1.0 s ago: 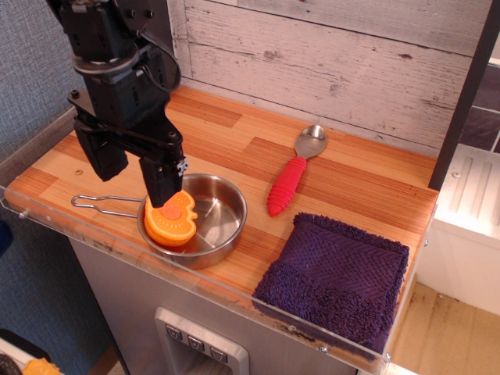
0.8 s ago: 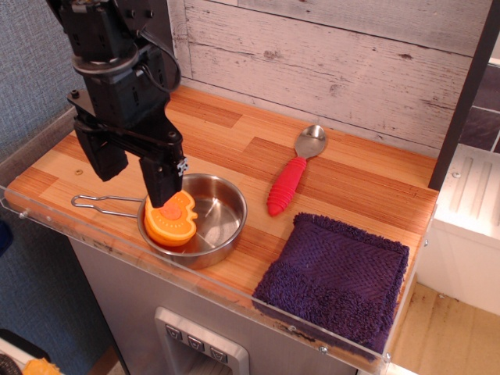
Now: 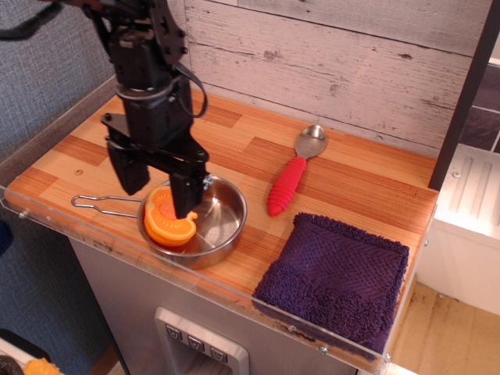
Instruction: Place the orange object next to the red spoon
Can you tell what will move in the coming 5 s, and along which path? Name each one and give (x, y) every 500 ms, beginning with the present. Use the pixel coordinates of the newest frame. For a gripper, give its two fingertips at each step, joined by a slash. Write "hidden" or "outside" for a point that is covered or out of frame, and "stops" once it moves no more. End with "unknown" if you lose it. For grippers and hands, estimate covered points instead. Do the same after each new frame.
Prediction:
orange toy fruit half: (170, 216) (172, 216) (175, 214) (172, 216) (180, 170) (180, 121) (205, 134) (223, 134) (233, 145) (266, 161) (266, 161)
black robot gripper: (136, 189)/(185, 213) (149, 201)/(196, 225) (156, 215)/(201, 237) (159, 219)/(198, 236) (170, 170)/(209, 186) (168, 121)/(206, 136) (195, 134)/(229, 147) (204, 126)/(238, 140) (179, 102)/(223, 116) (117, 99)/(167, 115) (76, 125)/(127, 148)

